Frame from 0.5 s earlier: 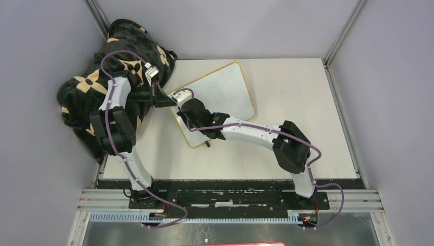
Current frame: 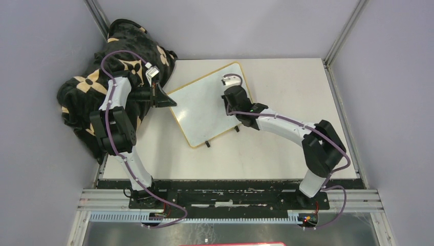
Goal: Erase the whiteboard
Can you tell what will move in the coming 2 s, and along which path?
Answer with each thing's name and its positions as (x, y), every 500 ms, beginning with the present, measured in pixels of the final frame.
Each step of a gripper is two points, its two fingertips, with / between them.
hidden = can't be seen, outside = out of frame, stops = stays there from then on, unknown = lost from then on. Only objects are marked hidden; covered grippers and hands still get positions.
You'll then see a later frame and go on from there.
robot's left gripper: (177, 103)/(177, 103) (177, 104)/(177, 106) (175, 103)/(177, 109) (162, 114)/(169, 119) (159, 123)/(170, 127)
robot's right gripper: (227, 105)/(227, 105) (248, 104)/(248, 104) (263, 117)/(263, 117) (266, 130)/(269, 130) (262, 142)/(270, 141)

